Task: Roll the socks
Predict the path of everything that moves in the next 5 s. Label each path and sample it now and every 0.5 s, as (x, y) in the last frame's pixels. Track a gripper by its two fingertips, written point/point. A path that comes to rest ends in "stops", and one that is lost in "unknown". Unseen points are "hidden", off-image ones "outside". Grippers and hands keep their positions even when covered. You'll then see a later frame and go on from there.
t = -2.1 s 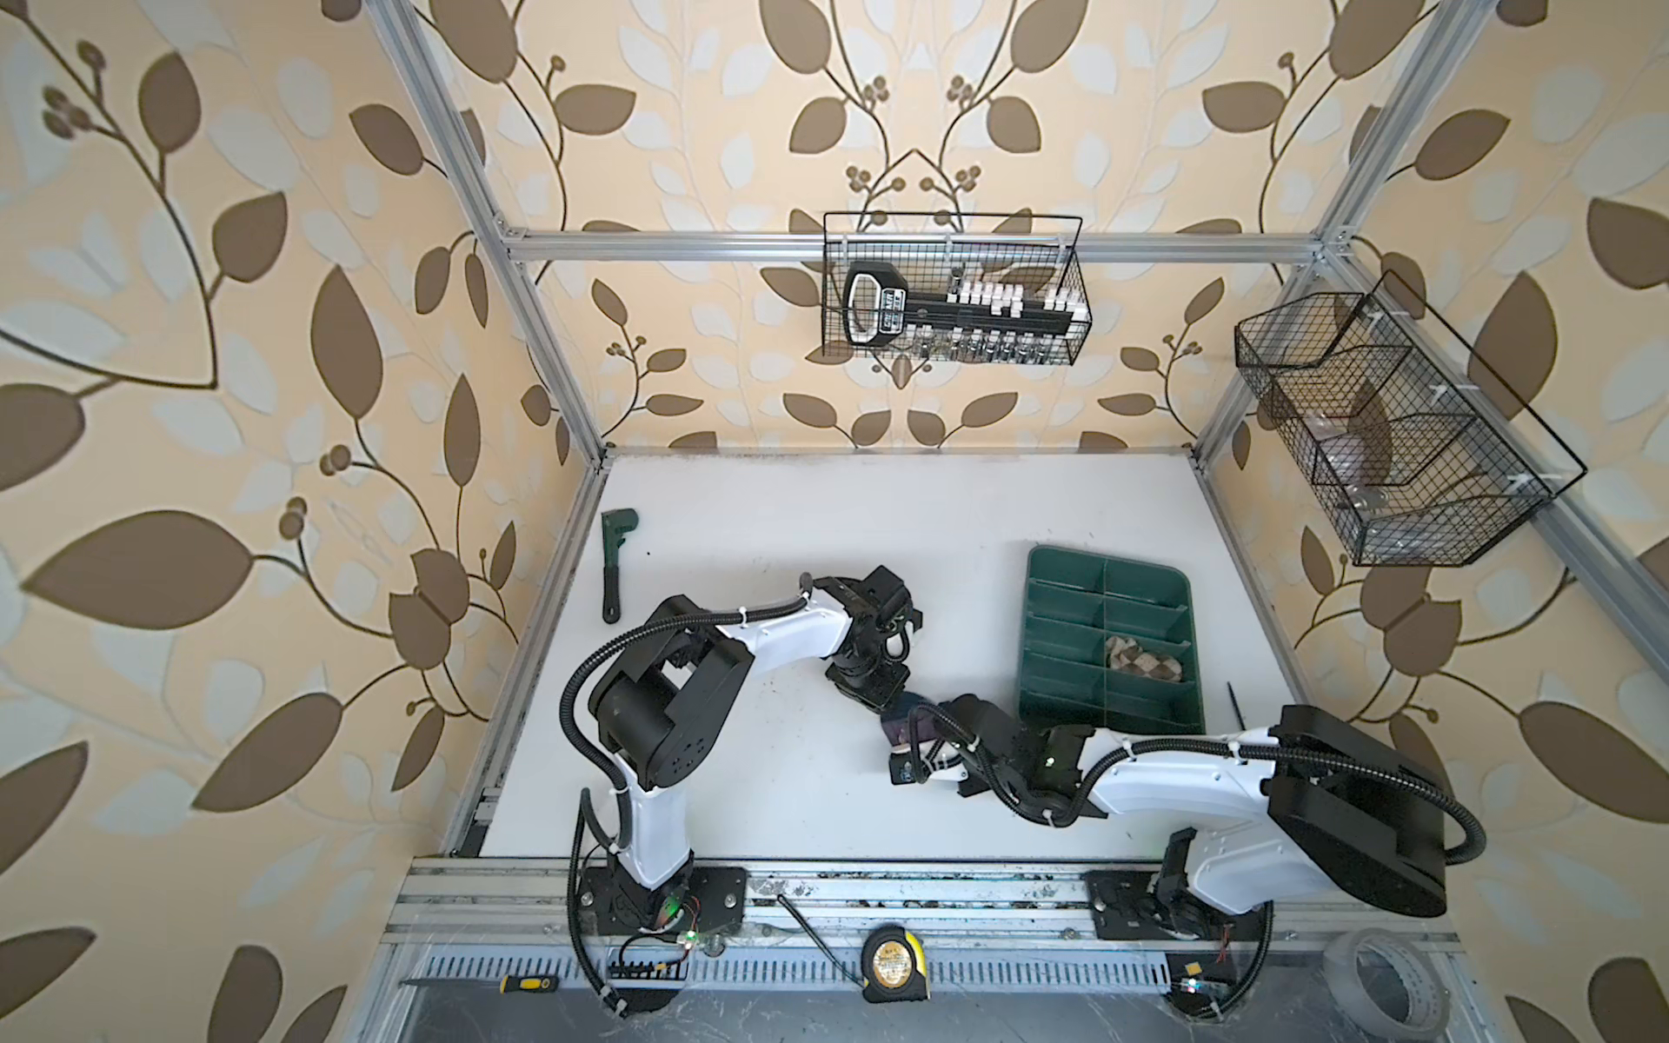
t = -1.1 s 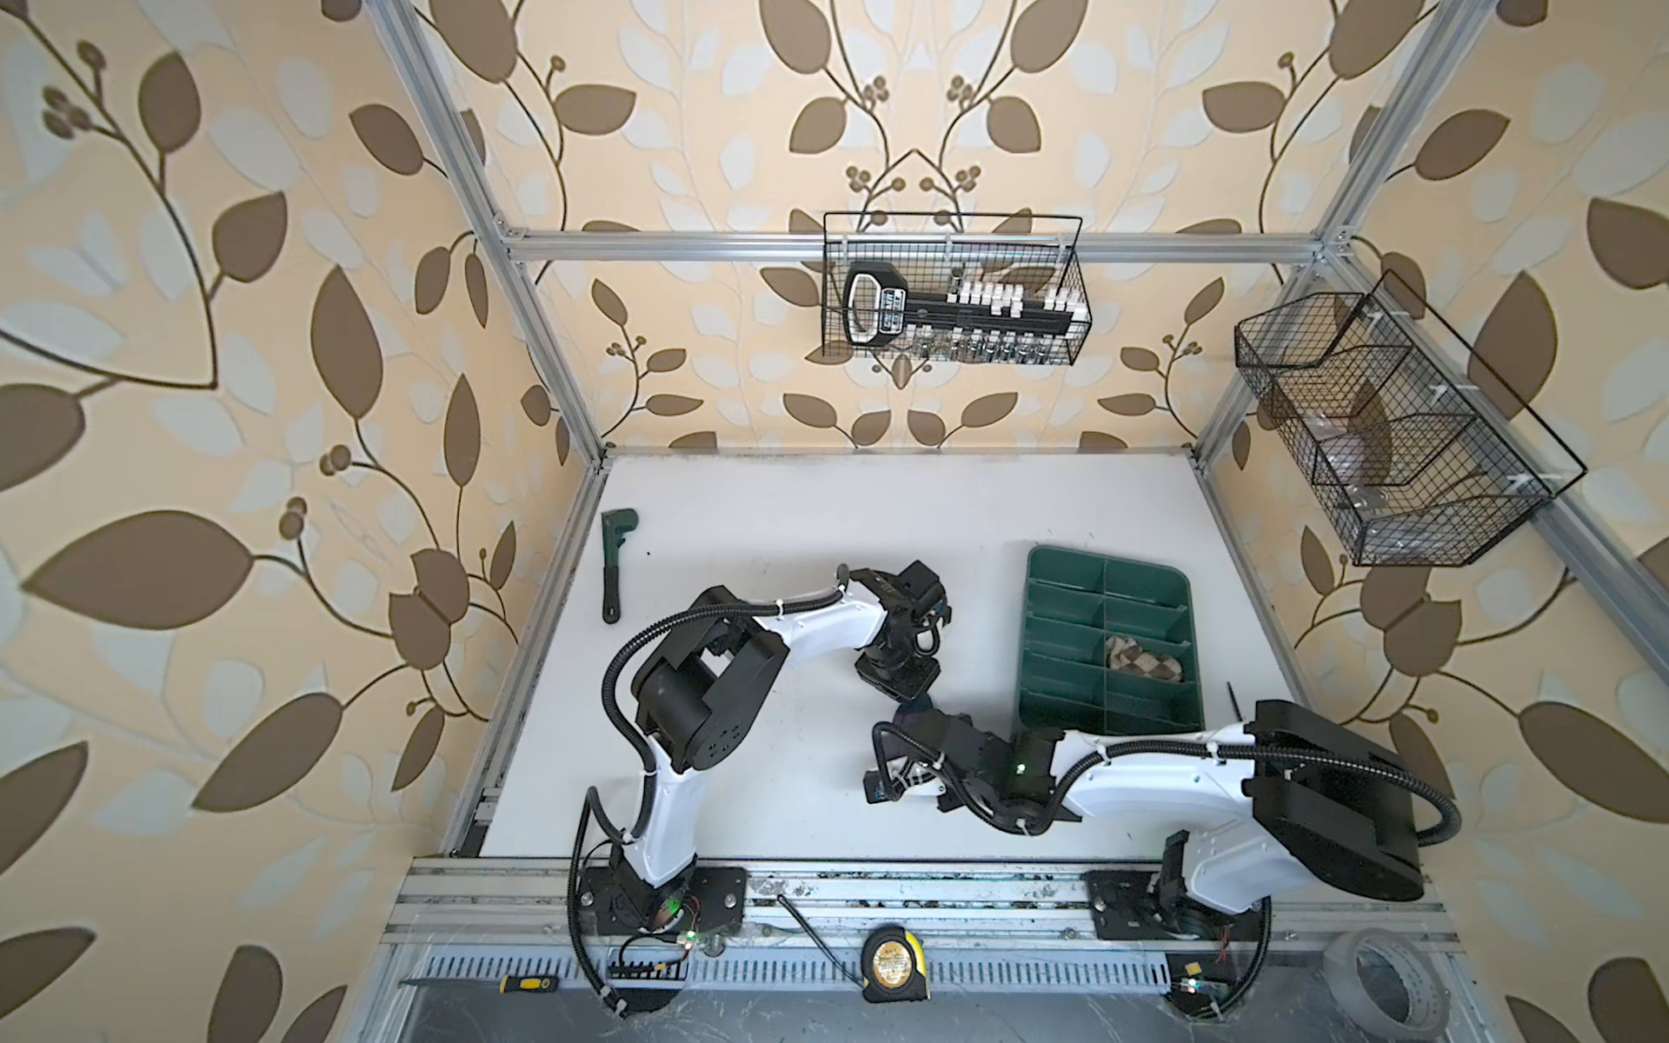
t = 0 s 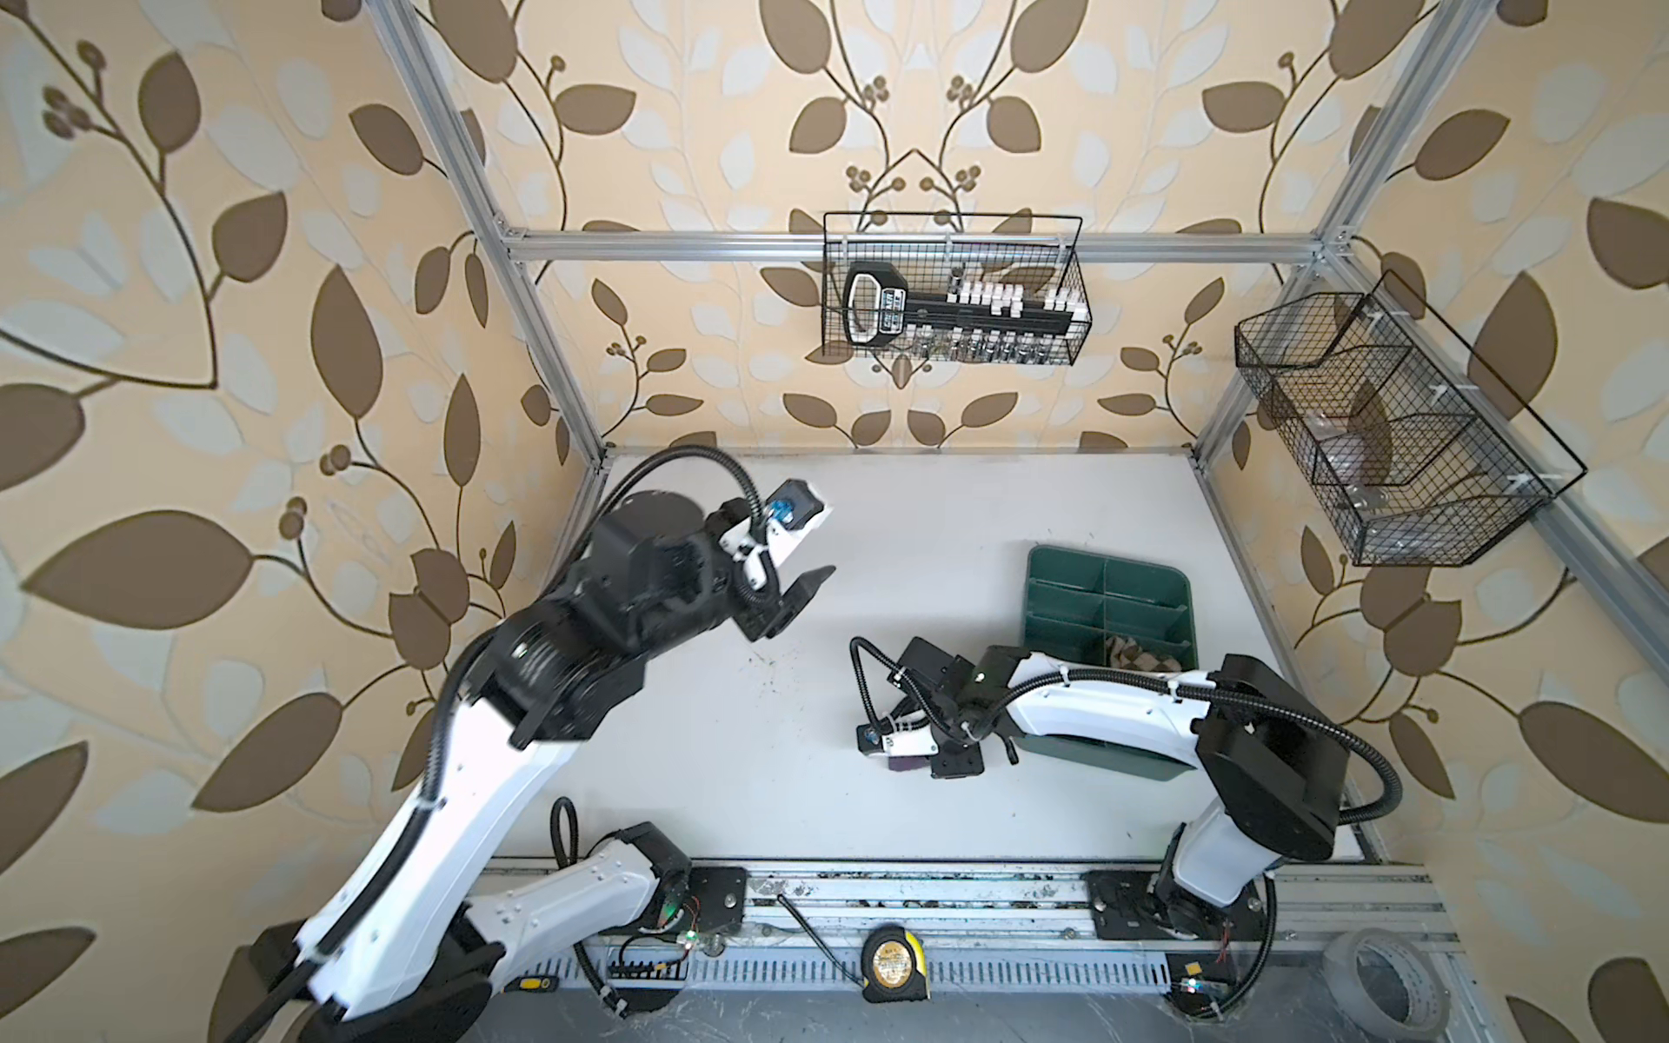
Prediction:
purple sock: (915, 746) hidden hidden hidden hidden hidden hidden (900, 696) (890, 698) (886, 701) (921, 727)
robot's left gripper: (795, 519)/(835, 570) (897, 737)/(895, 794) (896, 728)/(905, 778) (909, 753)/(910, 758) (927, 760)/(927, 765) (906, 720)/(908, 724) (892, 706)/(894, 707) (886, 701)/(888, 702) (884, 701)/(887, 701) (873, 694)/(882, 697) (813, 602)/(838, 620)
robot's right gripper: (934, 760)/(932, 752) (930, 756)/(929, 745) (929, 756)/(928, 743) (930, 755)/(929, 739) (956, 727)/(963, 699) (1032, 602)/(1057, 581) (974, 753)/(970, 721) (907, 715)/(898, 686) (902, 709)/(894, 690) (896, 699)/(895, 695) (923, 713)/(922, 710)

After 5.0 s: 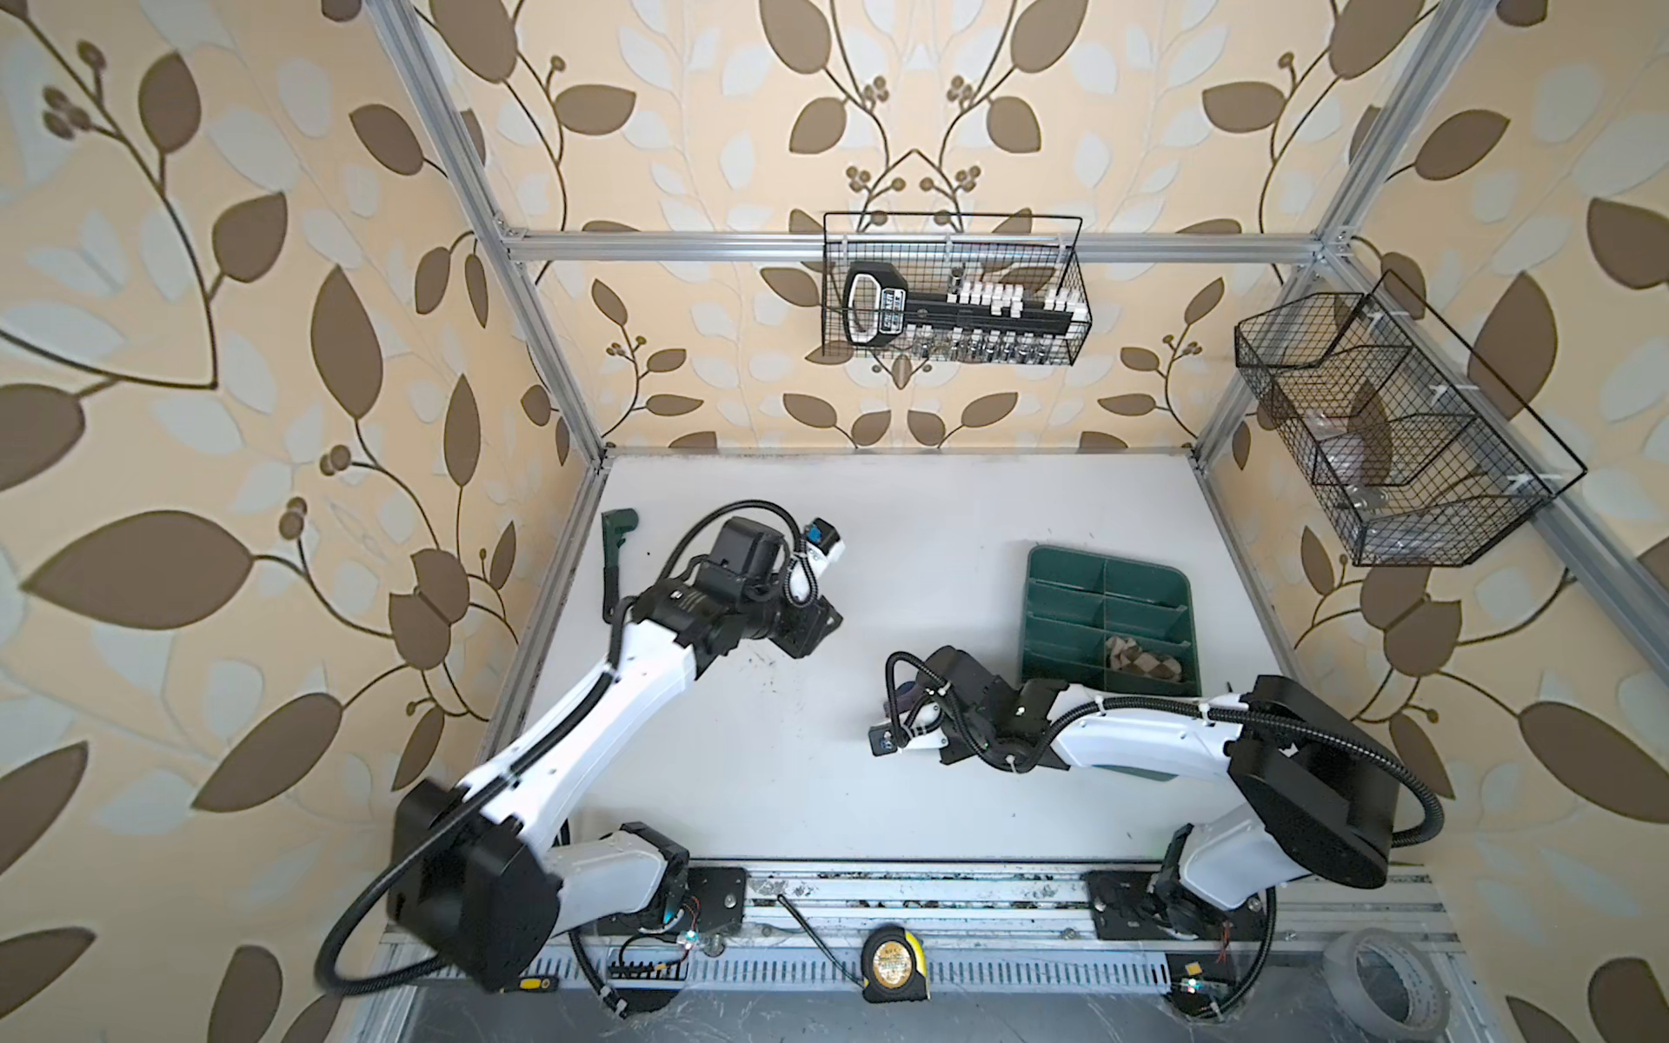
purple sock: (921, 727) (921, 741) (936, 675) hidden hidden (1057, 719) (1021, 727) (925, 685) (848, 656) (848, 686) (848, 686)
green divided tray: (1108, 660) (1108, 660) (1108, 660) (1108, 660) (1107, 661) (1099, 674) (1063, 691) (970, 652) (894, 624) (892, 649) (892, 649)
brown argyle sock roll: (1142, 657) (1142, 657) hidden (1142, 657) hidden hidden hidden hidden (928, 620) (923, 636) (923, 636)
robot's left gripper: (813, 602)/(838, 620) (734, 617)/(798, 654) (727, 621)/(792, 656) (728, 622)/(793, 657) (731, 625)/(796, 658) (730, 624)/(795, 658) (730, 625)/(795, 659) (677, 622)/(752, 646) (662, 632)/(740, 650) (663, 632)/(741, 648) (670, 606)/(745, 606)
robot's right gripper: (923, 714)/(922, 710) (929, 739)/(928, 735) (946, 667)/(947, 662) (1090, 582)/(1093, 579) (1077, 667)/(1079, 663) (1054, 708)/(1055, 704) (1017, 744)/(1017, 739) (887, 683)/(887, 680) (842, 673)/(844, 622) (859, 666)/(860, 600) (1043, 559)/(1113, 523)

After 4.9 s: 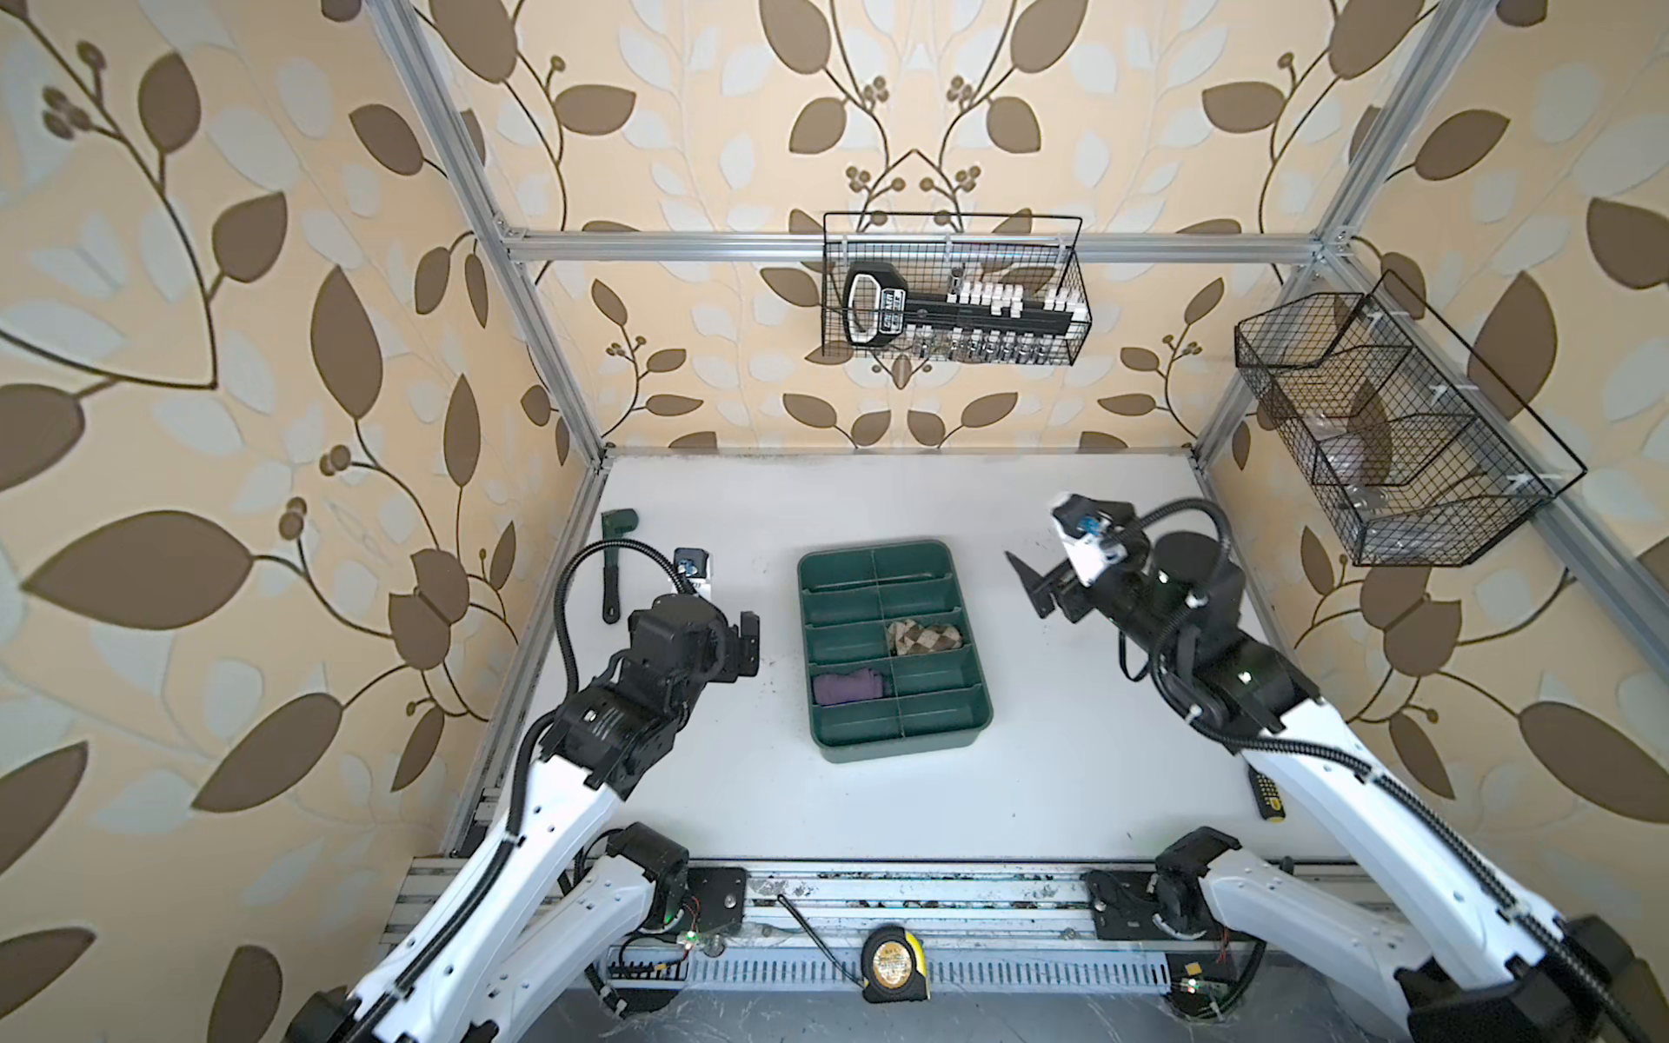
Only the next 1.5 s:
robot's left gripper: (671, 612)/(746, 616) (627, 623)/(694, 604) (647, 619)/(708, 605) (662, 612)/(723, 604)
robot's right gripper: (1010, 553)/(1072, 504) (1122, 635)/(1197, 646) (1091, 617)/(1159, 619) (1081, 611)/(1145, 609)

